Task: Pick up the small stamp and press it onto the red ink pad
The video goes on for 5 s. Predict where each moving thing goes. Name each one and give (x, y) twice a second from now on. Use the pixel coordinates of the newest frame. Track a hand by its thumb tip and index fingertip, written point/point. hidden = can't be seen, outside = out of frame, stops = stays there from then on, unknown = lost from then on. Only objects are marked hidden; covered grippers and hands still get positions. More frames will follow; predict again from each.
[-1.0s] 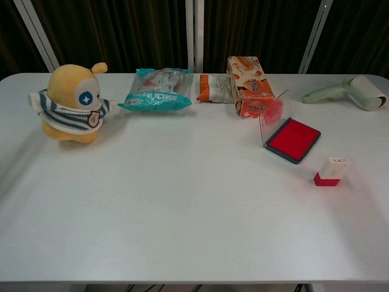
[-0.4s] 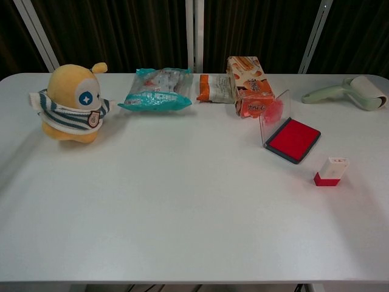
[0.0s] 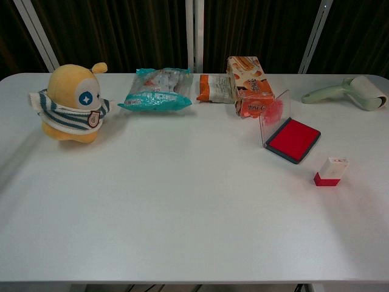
small white and red stamp: (331, 172) (331, 172) (331, 172) (331, 172) (331, 172) (330, 171) (332, 156) (302, 125) (297, 133) (296, 128) (307, 114)
grey robot hand with black fingers: outside (383, 168)/(349, 109) (349, 178)/(323, 141) (338, 178)/(325, 157) (333, 178)/(323, 162) (330, 176)/(323, 164) (331, 161)/(325, 150) (301, 129)/(294, 119) (296, 137)/(289, 126) (295, 132)/(288, 122) (305, 119)/(298, 109)

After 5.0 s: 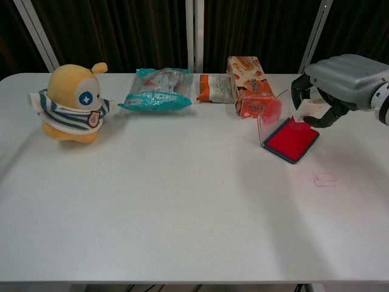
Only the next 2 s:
small white and red stamp: (307, 114) (334, 159) (331, 168) (328, 169) (328, 169)
grey robot hand with black fingers: (305, 119)/(298, 109) (333, 164)/(326, 153) (331, 173)/(323, 162) (328, 174)/(318, 162) (329, 174)/(315, 160)

